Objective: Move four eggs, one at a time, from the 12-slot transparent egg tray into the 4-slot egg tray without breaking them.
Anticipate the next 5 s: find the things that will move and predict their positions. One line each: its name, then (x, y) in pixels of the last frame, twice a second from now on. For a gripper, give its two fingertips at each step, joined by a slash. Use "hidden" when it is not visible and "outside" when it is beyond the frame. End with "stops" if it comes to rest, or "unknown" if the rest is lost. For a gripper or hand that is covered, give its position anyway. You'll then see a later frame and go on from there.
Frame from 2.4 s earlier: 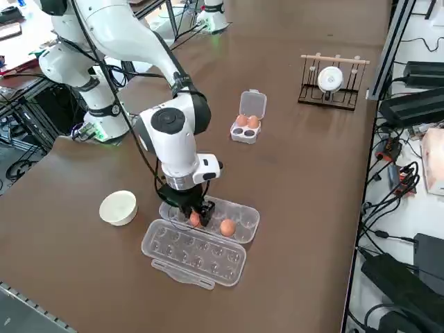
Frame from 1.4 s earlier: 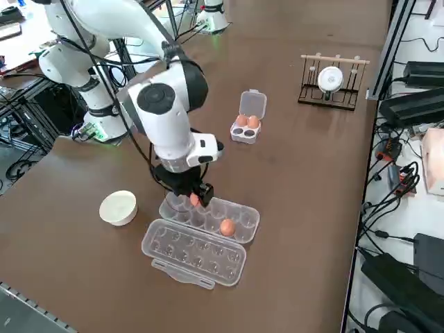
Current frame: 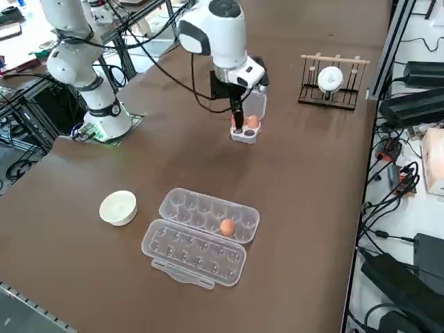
gripper: (239, 127)/(237, 116) (244, 122)/(243, 112) (242, 128)/(241, 118) (241, 128)/(241, 118) (240, 128)/(240, 119) (239, 129)/(239, 119) (239, 130)/(239, 115) (243, 128)/(241, 111) (238, 146)/(234, 127) (226, 172)/(214, 152) (221, 197)/(201, 181)

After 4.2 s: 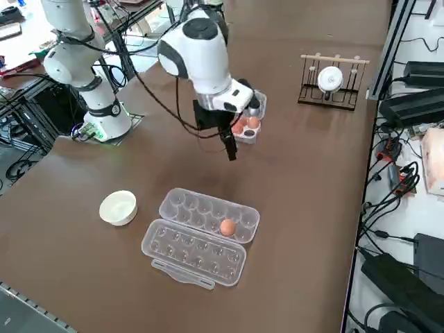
gripper: (232, 158)/(225, 138) (222, 185)/(206, 167) (223, 206)/(201, 191) (231, 215)/(206, 203) (239, 223)/(213, 212) (240, 230)/(215, 218) (236, 234)/(212, 222) (239, 231)/(216, 220) (237, 232)/(215, 222) (236, 233)/(216, 223) (234, 233)/(219, 226)

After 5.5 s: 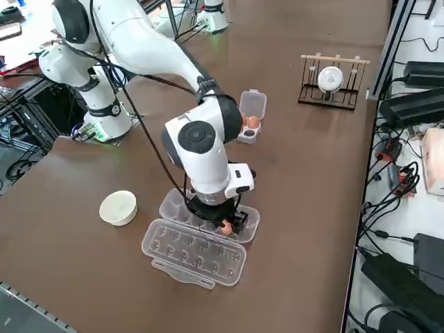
brown egg: (227, 227) (224, 202) (225, 176) (239, 143) (247, 130) (254, 123) (252, 126) (251, 129) stops
gripper: (235, 231)/(221, 223) (233, 209)/(220, 199) (228, 181)/(219, 168) (240, 145)/(236, 132) (250, 136)/(249, 124) (258, 127)/(258, 117) (256, 130)/(257, 120) (253, 132)/(253, 122) (250, 132)/(251, 122) stops

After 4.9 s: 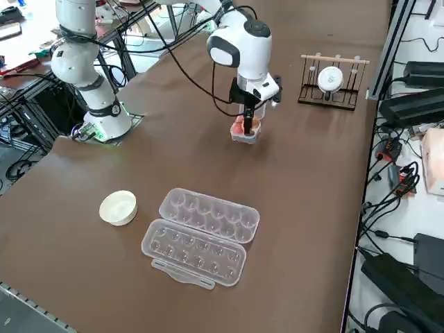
gripper: (247, 132)/(248, 121) (247, 132)/(249, 121) (247, 134)/(249, 117) (251, 132)/(253, 114) (264, 118)/(265, 100) (264, 95)/(267, 75) (256, 66)/(266, 50) (242, 54)/(256, 37) (225, 42)/(243, 24) (214, 42)/(232, 25) (211, 38)/(228, 21)

